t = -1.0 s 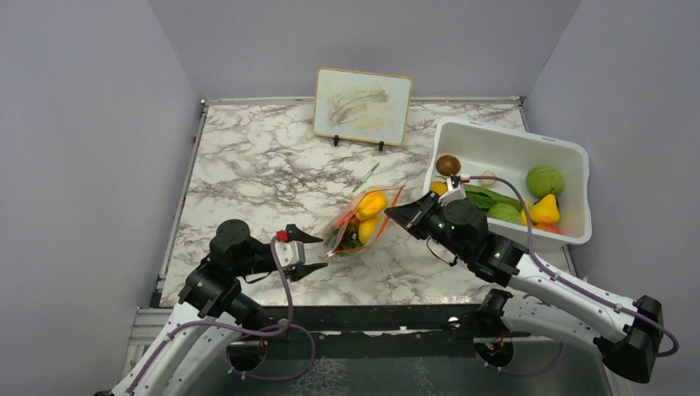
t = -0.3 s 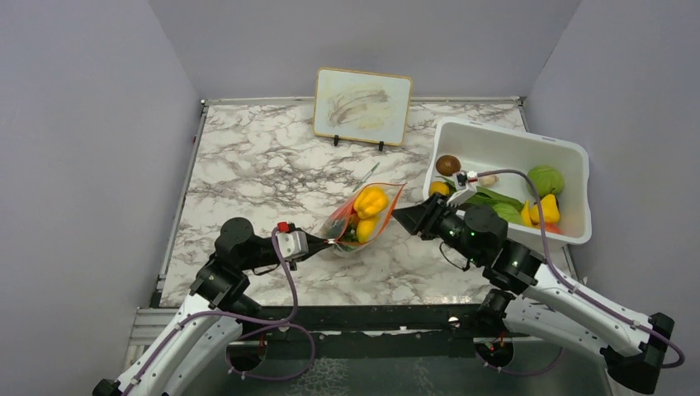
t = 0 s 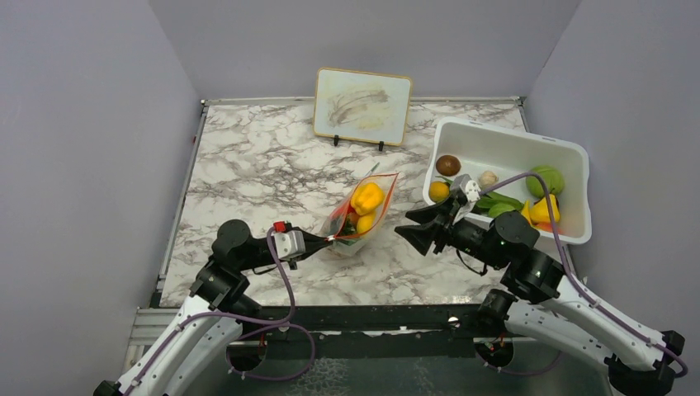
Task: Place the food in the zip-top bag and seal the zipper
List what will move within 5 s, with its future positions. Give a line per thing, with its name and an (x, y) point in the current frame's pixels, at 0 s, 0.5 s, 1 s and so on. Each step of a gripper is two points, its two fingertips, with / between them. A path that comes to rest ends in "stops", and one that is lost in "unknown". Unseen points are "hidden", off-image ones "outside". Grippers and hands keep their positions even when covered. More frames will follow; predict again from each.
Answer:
clear zip-top bag with red zipper, filled with food: (361, 213) (359, 216) (355, 216) (354, 216) (355, 218) (359, 223) (361, 230) (360, 229) (359, 234) (355, 252) (354, 245)
robot's left gripper: (334, 241)/(334, 241) (334, 242)/(334, 242) (334, 243)/(334, 243) (334, 245)/(334, 245) (334, 245)/(334, 245) (334, 244)/(334, 244) (333, 237)/(334, 245) (335, 234)/(337, 242) (336, 238)/(336, 238) (326, 226)/(326, 226) (312, 211)/(312, 211)
robot's right gripper: (395, 227)/(404, 213) (364, 239)/(363, 222) (344, 246)/(340, 230) (328, 251)/(323, 237) (328, 242)/(327, 240) (337, 238)/(336, 236) (346, 237)/(345, 234) (338, 236)/(337, 233) (341, 237)/(341, 235) (358, 228)/(358, 225) (387, 227)/(388, 224)

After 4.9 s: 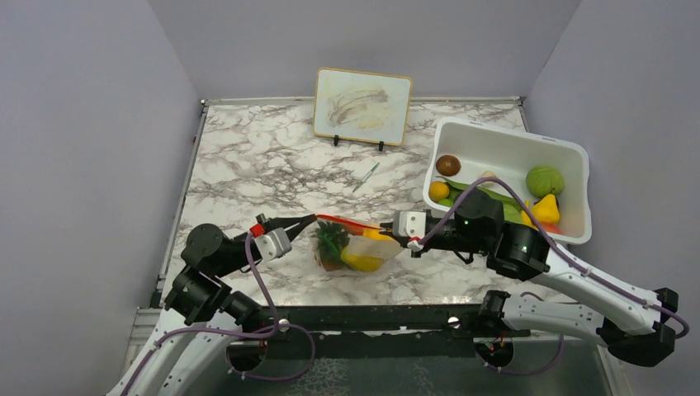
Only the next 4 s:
clear zip-top bag with red zipper, filled with food: (354, 244) (352, 248) (335, 251) (314, 251) (318, 241) (327, 230) (331, 226) stops
robot's left gripper: (316, 214)/(316, 214) (306, 205)/(306, 205) (306, 207)/(306, 207) (292, 201)/(292, 201) (304, 183)/(304, 183) (296, 167)/(321, 185) (291, 163)/(324, 178) (281, 170)/(314, 181) (292, 179)/(321, 192)
robot's right gripper: (380, 227)/(381, 225) (410, 229)/(411, 226) (407, 238)/(408, 236) (373, 248)/(373, 245) (375, 220)/(376, 218) (363, 219)/(388, 195) (367, 206)/(398, 194) (401, 197)/(432, 190) (413, 204)/(443, 199)

